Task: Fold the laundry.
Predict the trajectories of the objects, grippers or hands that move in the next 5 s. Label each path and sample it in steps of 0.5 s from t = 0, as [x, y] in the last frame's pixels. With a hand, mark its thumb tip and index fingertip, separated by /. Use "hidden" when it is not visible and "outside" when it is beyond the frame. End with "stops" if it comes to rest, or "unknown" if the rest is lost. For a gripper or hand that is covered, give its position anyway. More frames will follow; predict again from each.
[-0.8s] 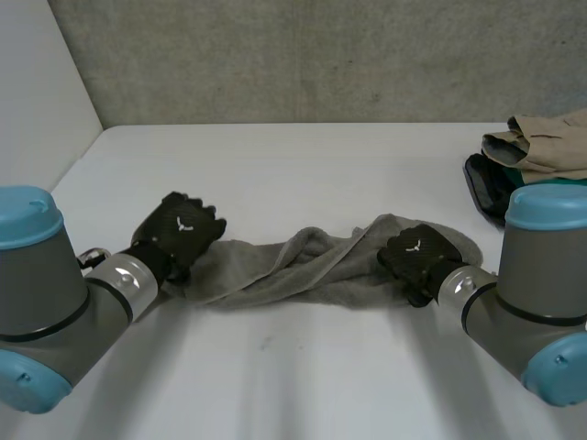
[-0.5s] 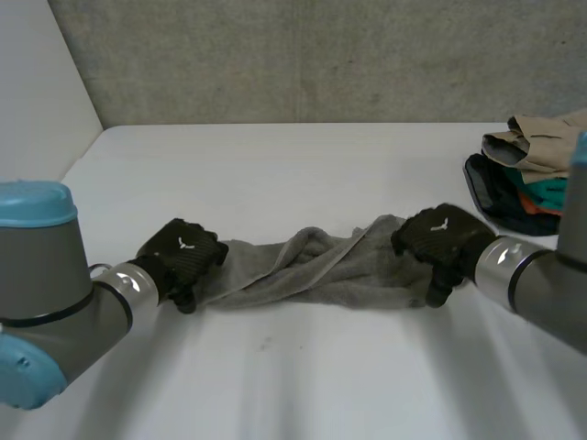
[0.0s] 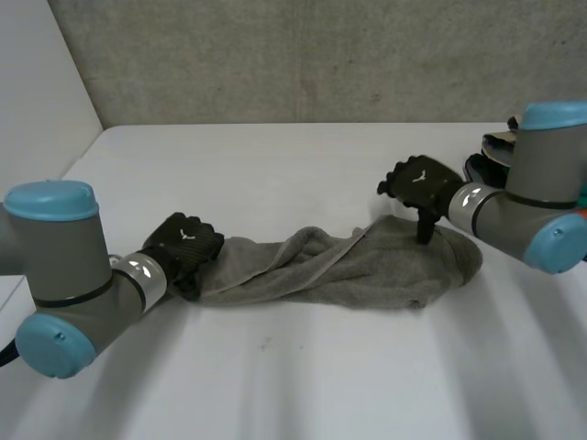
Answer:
grey towel: [335, 266] [298, 117] [295, 241] [288, 243] [289, 243] [297, 233] [288, 137] [280, 41] [285, 171] [284, 224] [286, 224]
left robot hand: [194, 292]/[211, 269] [136, 77]/[145, 63] [169, 248]/[178, 236] [124, 280]/[133, 252] [174, 287]/[194, 247] [172, 253]/[183, 239] [119, 126]/[131, 120] [66, 0]/[79, 0] [142, 200]/[155, 166] [149, 275]/[165, 238] [147, 271]/[160, 250]
right robot hand: [423, 241]/[380, 192] [429, 86]/[413, 64] [401, 272]/[377, 252] [397, 284]/[378, 263] [397, 285]/[378, 264] [407, 271]/[386, 250] [430, 143]/[413, 125] [453, 15]/[439, 0] [411, 211]/[388, 185] [401, 276]/[377, 252] [402, 281]/[378, 258]

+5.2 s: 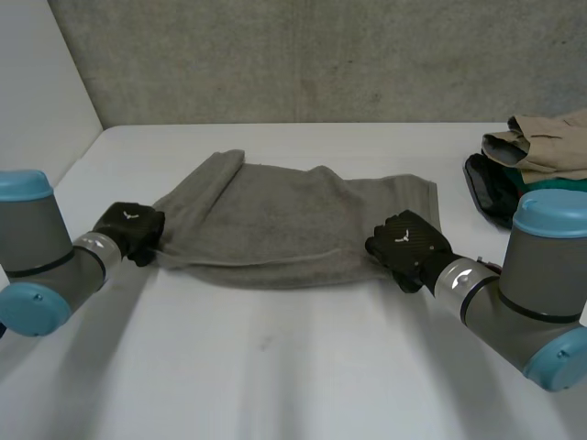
grey towel: [287, 225] [295, 230] [295, 230] [280, 190] [244, 84] [282, 217] [278, 214] [280, 209] [281, 295] [283, 134] [268, 183]
left robot hand: [148, 260]/[157, 248] [131, 250]/[138, 238] [129, 252]/[135, 239] [114, 198]/[123, 184] [71, 94]/[81, 81] [133, 277]/[140, 261] [127, 271]/[132, 240] [125, 267]/[131, 254] [66, 358]/[81, 339] [40, 74]/[51, 59] [86, 205]/[94, 192]
right robot hand: [402, 284]/[379, 261] [431, 257]/[401, 210] [429, 280]/[398, 239] [434, 197]/[416, 183] [463, 74]/[452, 58] [434, 249]/[423, 233] [456, 231]/[445, 213] [456, 231]/[445, 213] [489, 338]/[467, 321] [491, 85]/[480, 63] [453, 185]/[439, 168]

